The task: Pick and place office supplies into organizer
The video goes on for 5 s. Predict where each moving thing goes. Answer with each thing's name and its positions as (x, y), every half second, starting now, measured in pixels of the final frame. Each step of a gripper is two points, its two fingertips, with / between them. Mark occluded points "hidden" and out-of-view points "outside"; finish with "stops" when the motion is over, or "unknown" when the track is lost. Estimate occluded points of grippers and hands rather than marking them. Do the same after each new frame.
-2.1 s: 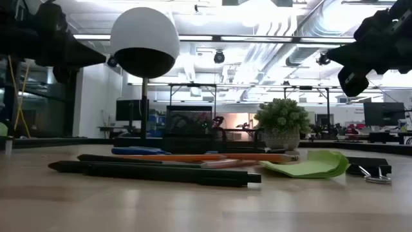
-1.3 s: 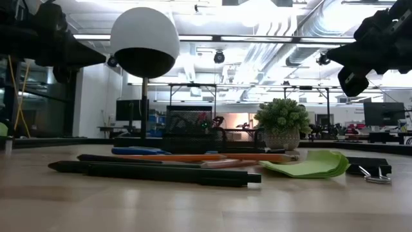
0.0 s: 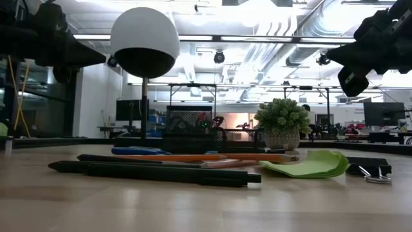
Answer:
robot's left gripper: (105, 60)/(105, 60) (105, 60)/(105, 60) (105, 60)/(105, 60) (105, 64)/(105, 64) (99, 64)/(99, 64) (112, 33)/(112, 33) outside (105, 5)/(105, 5) (107, 9)/(106, 9) (106, 15)/(106, 15) (105, 19)/(105, 19)
robot's right gripper: (327, 56)/(327, 56) (327, 55)/(327, 56) (327, 55)/(327, 56) (324, 56)/(324, 56) (318, 45)/(318, 45) (284, 28)/(284, 28) (244, 25)/(244, 25) (239, 52)/(239, 52) (295, 35)/(295, 36) (360, 26)/(360, 26) (391, 130)/(358, 133)

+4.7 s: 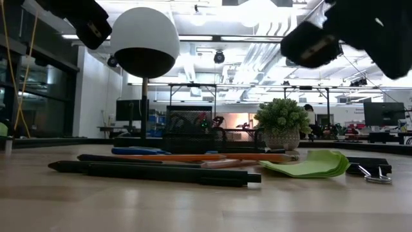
large black binder clip: (368, 169) (368, 169) (369, 169) (370, 169) (365, 168) (362, 167) (360, 167) (360, 167) (359, 166) (363, 154) (362, 124)
robot's left gripper: (106, 18)/(106, 18) (105, 20)/(105, 20) (108, 22)/(108, 22) (108, 22)/(108, 22) (108, 22)/(108, 22) (110, 24)/(110, 24) (112, 25)/(112, 25) stops
robot's right gripper: (407, 75)/(406, 75) (404, 137)/(353, 137) (402, 150)/(365, 148) outside/(373, 172) (397, 171)/(365, 167) (411, 171)/(382, 168) (387, 167)/(362, 165) (376, 166)/(355, 164) (388, 183)/(366, 181) (369, 182)/(369, 182) (358, 132)/(358, 132)

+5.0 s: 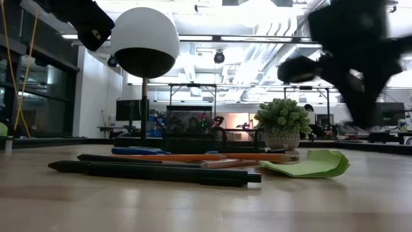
large black binder clip: (362, 124) (232, 97) (176, 110) (175, 120) (176, 126) (178, 130) (180, 134) hidden hidden hidden hidden
robot's left gripper: (113, 27)/(113, 27) (113, 27)/(113, 27) (115, 28)/(115, 28) (113, 32)/(113, 32) (112, 33)/(112, 33) (112, 32)/(112, 32) (112, 32)/(112, 32) (111, 34)/(111, 34) (108, 34)/(108, 34) (103, 29)/(103, 29) (109, 2)/(109, 2)
robot's right gripper: (358, 132)/(358, 132) (216, 94)/(216, 94) (168, 106)/(168, 106) (165, 114)/(165, 114) (175, 127)/(175, 127) (173, 128)/(173, 127) (173, 125)/(176, 122) (222, 116)/(221, 115) (249, 91)/(250, 90) (249, 76)/(250, 76) (270, 68)/(275, 67)

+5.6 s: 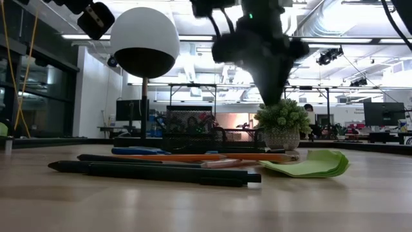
black binder clip: (274, 153) (274, 153) (274, 153) (274, 153) (274, 153) (272, 153) (272, 153) (272, 152) (247, 122) (174, 97) (168, 107)
robot's right gripper: (272, 108)/(277, 107) (264, 119)/(270, 120) (247, 125)/(258, 127) (254, 144)/(264, 145) (259, 145)/(269, 145) (260, 158)/(268, 156) (265, 176)/(268, 175) (261, 158)/(261, 158) (236, 128)/(236, 128) (164, 94)/(164, 94) (160, 106)/(161, 106)

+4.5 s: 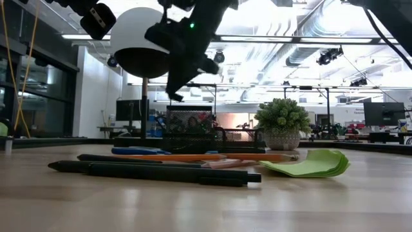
black binder clip: (174, 97) (168, 107) (167, 120) (174, 128) (180, 131) (181, 132) (181, 132) hidden hidden hidden hidden
robot's right gripper: (164, 94)/(164, 94) (160, 106)/(161, 106) (161, 118)/(161, 118) (169, 127)/(169, 127) (178, 130)/(178, 130) (177, 131)/(177, 131) (176, 131)/(176, 131) (176, 132)/(177, 130) (176, 122)/(177, 120) (186, 104)/(187, 104) (223, 101)/(226, 100)

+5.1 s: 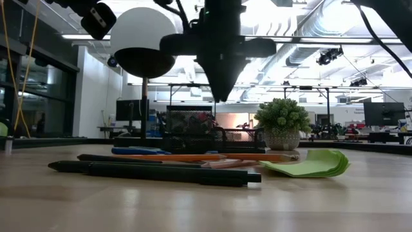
robot's left gripper: outside outside outside outside outside outside (102, 19)/(102, 19) (105, 56)/(105, 56) (107, 72)/(107, 72) stops
robot's right gripper: (219, 103)/(223, 103) (204, 115)/(225, 115) (195, 136)/(219, 138) (198, 148)/(219, 148) (199, 156)/(218, 156) (208, 154)/(209, 154) (207, 151)/(207, 151) (196, 111)/(196, 111) (208, 113)/(214, 112) (203, 115)/(217, 113) (210, 116)/(206, 115)

